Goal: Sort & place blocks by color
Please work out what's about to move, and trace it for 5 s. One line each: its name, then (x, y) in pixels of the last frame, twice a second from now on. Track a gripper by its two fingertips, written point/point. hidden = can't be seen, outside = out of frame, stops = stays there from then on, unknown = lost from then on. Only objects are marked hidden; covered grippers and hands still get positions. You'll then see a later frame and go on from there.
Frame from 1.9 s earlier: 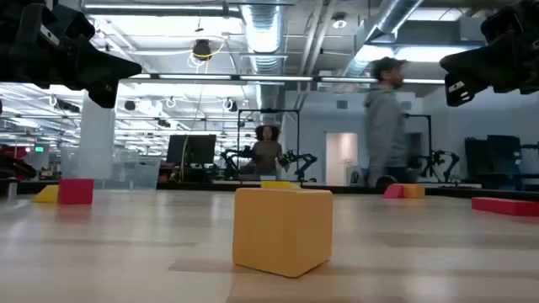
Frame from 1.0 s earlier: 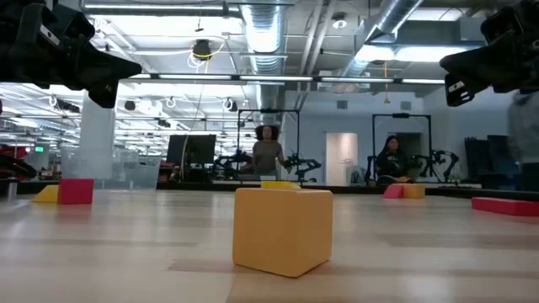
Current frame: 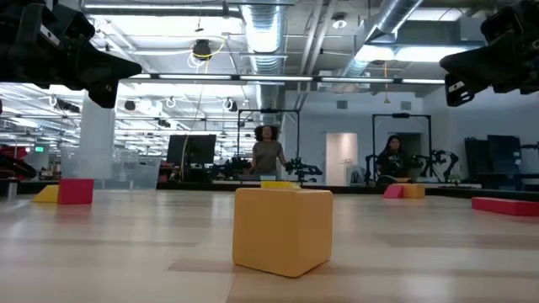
robot's left gripper: (140, 72)/(140, 71) (140, 72)/(140, 71) (149, 66)/(149, 66) (147, 70)/(147, 69) (152, 70)/(152, 70) (160, 64)/(162, 61) (162, 68)/(166, 57) (165, 68)/(169, 57) (170, 56)/(175, 45) (184, 60)/(190, 47) (183, 60)/(190, 46)
robot's right gripper: (443, 65)/(439, 68) (443, 65)/(440, 68) (435, 71)/(432, 74) (427, 65)/(424, 67) (411, 50)/(410, 54) (350, 48)/(351, 51) (326, 17)/(327, 20) (309, 18)/(311, 21) (344, 64)/(356, 67) (379, 117)/(395, 116) (386, 131)/(402, 132)

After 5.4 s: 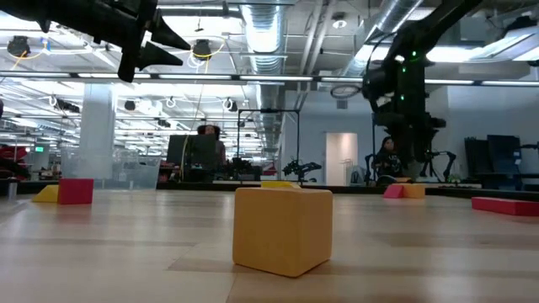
orange rectangular block: (409, 191) (409, 191) (410, 191) (410, 186) (411, 159) (418, 119) (404, 101) (392, 78) (429, 46) hidden hidden
robot's left gripper: (183, 62)/(189, 48) (183, 62)/(189, 49) (182, 65)/(189, 52) (183, 64)/(189, 52) (184, 63)/(190, 50) (188, 58)/(189, 45) (186, 56)/(185, 41) (180, 39)/(180, 19) (189, 17)/outside (199, 18)/outside (201, 20)/outside
robot's right gripper: (408, 164)/(424, 163) (410, 183)/(425, 181) (410, 192)/(425, 189) (415, 192)/(423, 190) (413, 155)/(421, 155) (419, 114)/(432, 116) (407, 94)/(422, 102) (389, 75)/(399, 88) (438, 36)/(441, 56) outside outside

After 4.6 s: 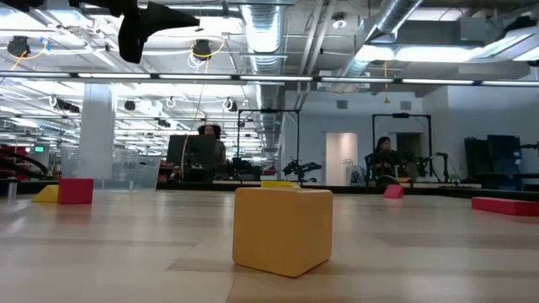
robot's left gripper: (200, 20)/outside (201, 20)/outside (201, 17)/outside (200, 16)/outside (199, 23)/(203, 0) (194, 14)/outside (193, 21)/(199, 3) (195, 47)/(199, 36) (183, 27)/(182, 17) (182, 17)/(181, 7) (193, 41)/(199, 35)
robot's right gripper: outside outside outside outside outside outside (433, 54)/(441, 85) (308, 33)/(327, 60) outside/(268, 20) (249, 41)/(265, 56) (278, 162)/(290, 166)

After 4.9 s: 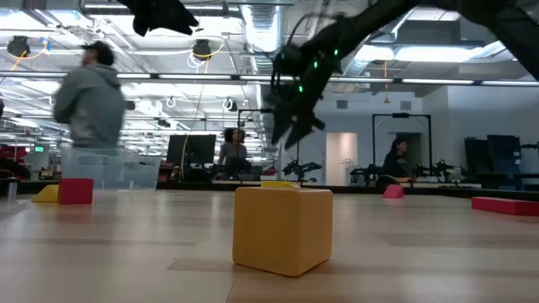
orange block: hidden hidden hidden (324, 190) (324, 190) (324, 190) (326, 190) (322, 169) (312, 121) (340, 42) (400, 26)
robot's left gripper: (192, 34)/(197, 27) (204, 53)/(211, 48) (202, 54)/(210, 48) (201, 55)/(209, 50) (197, 58)/(205, 53) (193, 64)/(200, 60) (193, 64)/(201, 60) (193, 66)/(199, 62) (195, 67)/(198, 59) (207, 49)/(207, 40) (223, 13)/outside
robot's right gripper: (272, 149)/(285, 154) (280, 179)/(290, 182) (286, 183)/(292, 184) (321, 174)/(323, 175) (314, 153)/(322, 157) (319, 178)/(331, 180) (326, 191)/(337, 191) (322, 177)/(328, 177) (308, 121)/(318, 124) (331, 35)/(344, 47) outside

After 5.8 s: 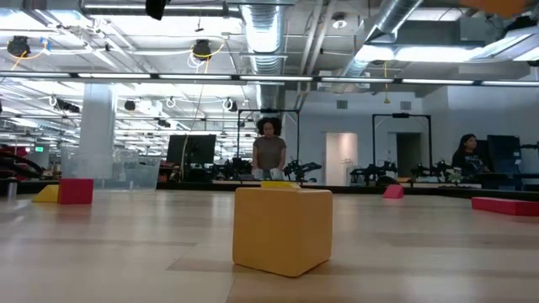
robot's left gripper: outside outside outside outside (257, 9)/outside (218, 14)/outside (196, 31)/(202, 15) (184, 45)/(184, 34) (191, 39)/(183, 25) (182, 33)/(176, 6) outside
robot's right gripper: outside outside outside outside outside (486, 53)/(486, 80) (377, 24)/(387, 58) outside/(318, 23) (284, 0)/(299, 38) (311, 41)/(307, 105) (297, 76)/(242, 99)

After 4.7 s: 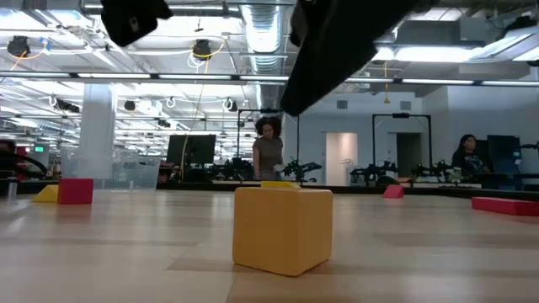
orange cube: (283, 231) (283, 231) (285, 231) (334, 202) hidden hidden hidden hidden hidden hidden hidden
robot's left gripper: (169, 14)/outside outside outside outside (196, 18)/outside (201, 25)/(200, 2) (200, 24)/(198, 1) (202, 30)/(205, 11) (205, 36)/(212, 20) (202, 1)/outside outside
robot's right gripper: (330, 70)/(291, 116) (298, 158)/(226, 157) (352, 229)/(260, 215) (323, 205)/(297, 208) outside/(535, 81) outside outside outside outside outside outside

